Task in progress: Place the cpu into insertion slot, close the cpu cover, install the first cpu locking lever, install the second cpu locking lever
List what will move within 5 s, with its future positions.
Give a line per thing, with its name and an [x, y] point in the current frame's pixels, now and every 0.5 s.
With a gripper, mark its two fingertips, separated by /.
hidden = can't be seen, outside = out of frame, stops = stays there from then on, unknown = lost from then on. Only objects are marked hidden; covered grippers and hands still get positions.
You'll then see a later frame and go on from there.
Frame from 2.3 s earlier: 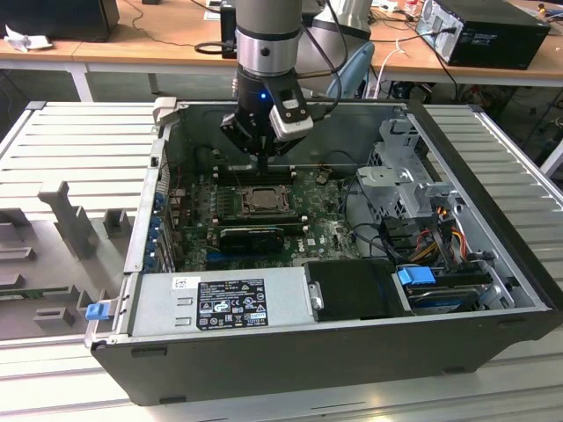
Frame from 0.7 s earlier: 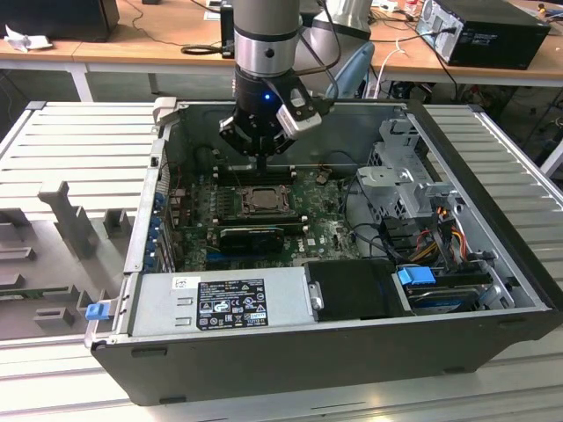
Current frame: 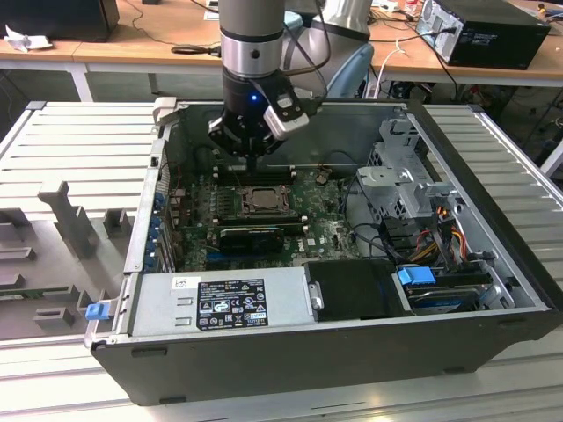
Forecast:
first metal CPU locking lever: [236, 178] [236, 178] [236, 178] [236, 178] [236, 178] [236, 178] [236, 178] [236, 177] [237, 176] [243, 177] [250, 178]
gripper: [249, 184]/[249, 184] [238, 185]/[238, 185] [227, 186]/[227, 186] [221, 185]/[221, 185] [220, 181]/[219, 181] [219, 178]/[219, 178] [219, 177]/[219, 177] [221, 177]/[221, 177] [226, 177]/[225, 177] [230, 178]/[230, 178] [234, 178]/[234, 178]

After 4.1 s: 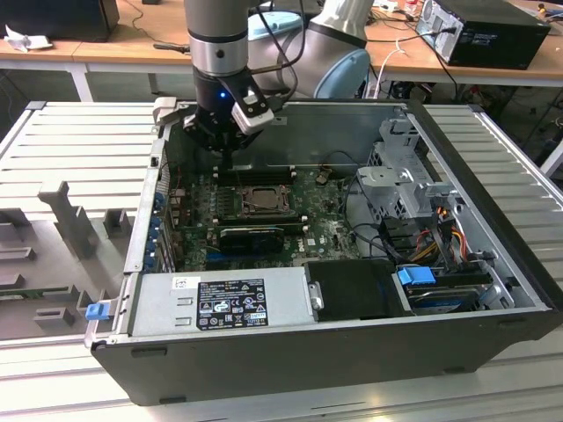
first metal CPU locking lever: [238, 176] [245, 177] [252, 178] [259, 179] stops
gripper: [227, 177]/[226, 177] [231, 178]/[231, 178] [235, 178]/[235, 178] [239, 179]/[239, 179] [242, 179]/[242, 179] [244, 179]/[244, 179] [248, 180]/[248, 180] [250, 177]/[249, 177] [250, 180]/[250, 180] stops

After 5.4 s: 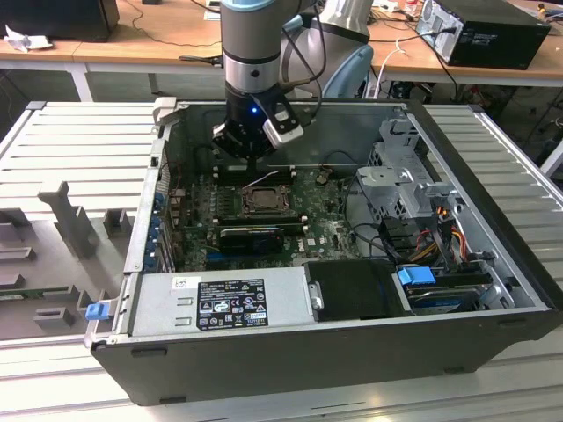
gripper: [251, 182]/[250, 182] [252, 183]/[252, 183] [256, 184]/[255, 184] [257, 184]/[257, 184] [259, 184]/[259, 184] [264, 185]/[264, 185] [268, 185]/[268, 185] [270, 186]/[269, 186] [270, 188]/[270, 188] [270, 191]/[270, 191] [271, 194]/[271, 195]

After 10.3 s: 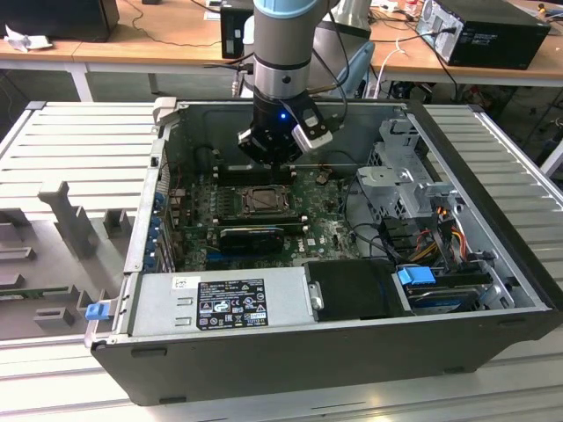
gripper: [274, 187]/[273, 187] [274, 188]/[274, 188] [274, 190]/[274, 190] [275, 194]/[275, 194] [275, 196]/[275, 196] [276, 196]/[275, 196] [277, 201]/[276, 201] [278, 206]/[278, 206] [279, 207]/[278, 207] [280, 215]/[280, 215] [281, 223]/[281, 223]

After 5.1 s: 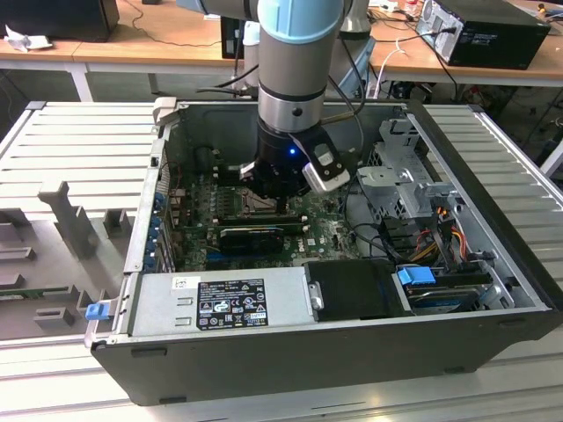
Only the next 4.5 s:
gripper: [282, 225]/[281, 225] [283, 231]/[282, 231] [284, 237]/[283, 237] [284, 236]/[283, 236] [282, 229]/[282, 229] [278, 222]/[278, 222] [272, 218]/[271, 218] [260, 221]/[260, 221] stops

